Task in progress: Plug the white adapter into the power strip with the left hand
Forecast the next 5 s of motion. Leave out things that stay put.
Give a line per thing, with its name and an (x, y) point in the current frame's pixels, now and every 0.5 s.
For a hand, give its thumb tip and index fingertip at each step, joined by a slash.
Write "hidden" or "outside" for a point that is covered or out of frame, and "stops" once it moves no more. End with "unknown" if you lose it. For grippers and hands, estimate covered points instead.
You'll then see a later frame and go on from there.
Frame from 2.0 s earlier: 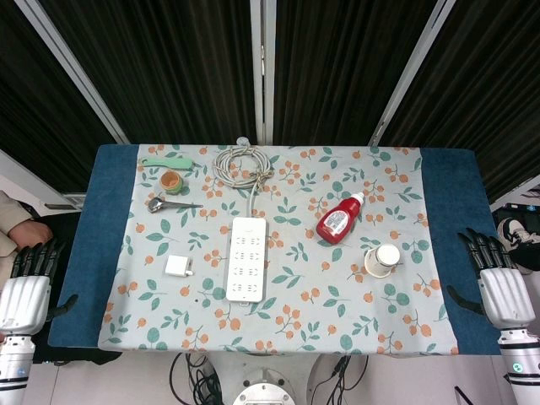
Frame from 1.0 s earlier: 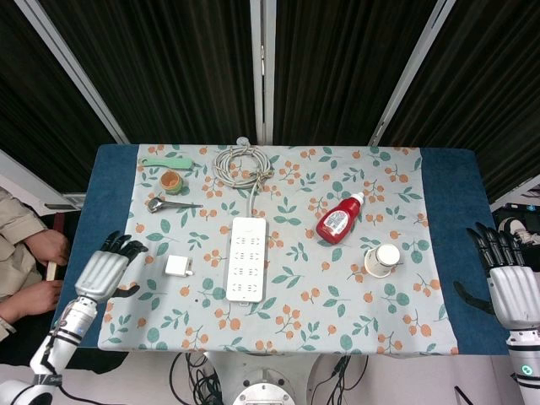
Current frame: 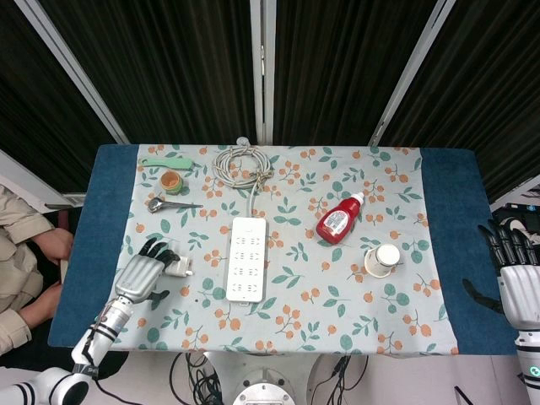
white adapter: (178, 266) (178, 263) (180, 264) (180, 264) (179, 260) (176, 258) (175, 258) (174, 257) (172, 254) (170, 253) (180, 252)
left robot hand: (168, 292)/(179, 259) (170, 289)/(181, 254) (172, 284)/(182, 247) (186, 275)/(193, 237) (179, 270)/(184, 240) (175, 266)/(178, 241) (175, 266)/(178, 244) (176, 266)/(178, 245) (177, 263)/(175, 246) (169, 261)/(171, 245) (180, 261)/(185, 244)

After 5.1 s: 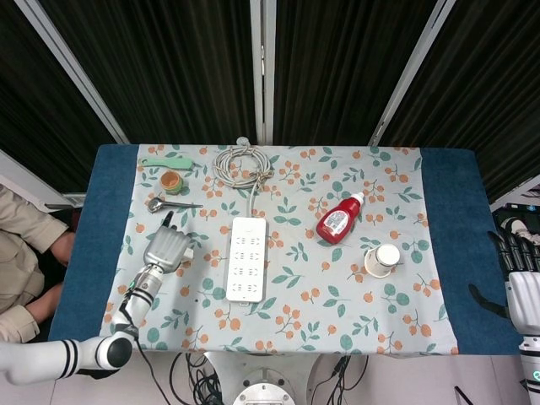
white adapter: (182, 252) (185, 254) (183, 254) (183, 254) (182, 253) (202, 248) (226, 241) (241, 236) stops
left robot hand: (182, 261)/(188, 244) (182, 265)/(192, 243) (181, 265)/(185, 242) (183, 265)/(184, 245) (184, 262)/(184, 244) (203, 256)/(205, 238) (228, 250)/(232, 232) (246, 244)/(249, 226) stops

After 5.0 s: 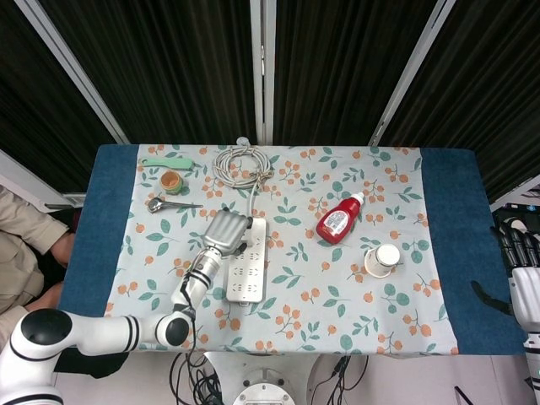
left robot hand: (246, 245)/(250, 227) (246, 245)/(253, 228) (248, 245)/(255, 228) (249, 245)/(257, 228) (249, 246)/(257, 228) (247, 246)/(257, 226) (248, 249)/(261, 219) (257, 246)/(267, 215) (266, 238)/(270, 221) (257, 240)/(267, 226) (259, 240)/(266, 226)

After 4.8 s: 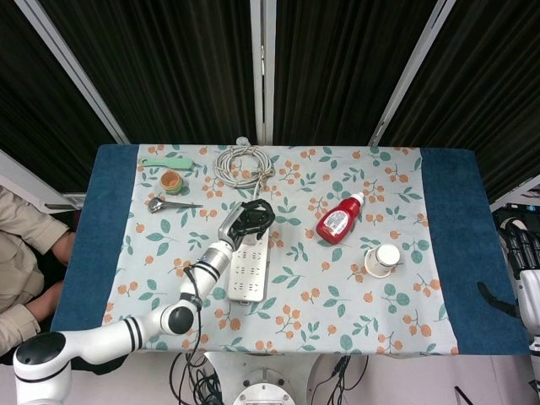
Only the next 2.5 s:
left robot hand: (258, 238)/(266, 224) (261, 243)/(267, 229) (264, 246)/(271, 233) (266, 247)/(273, 234) (266, 247)/(273, 233) (242, 218)/(246, 211)

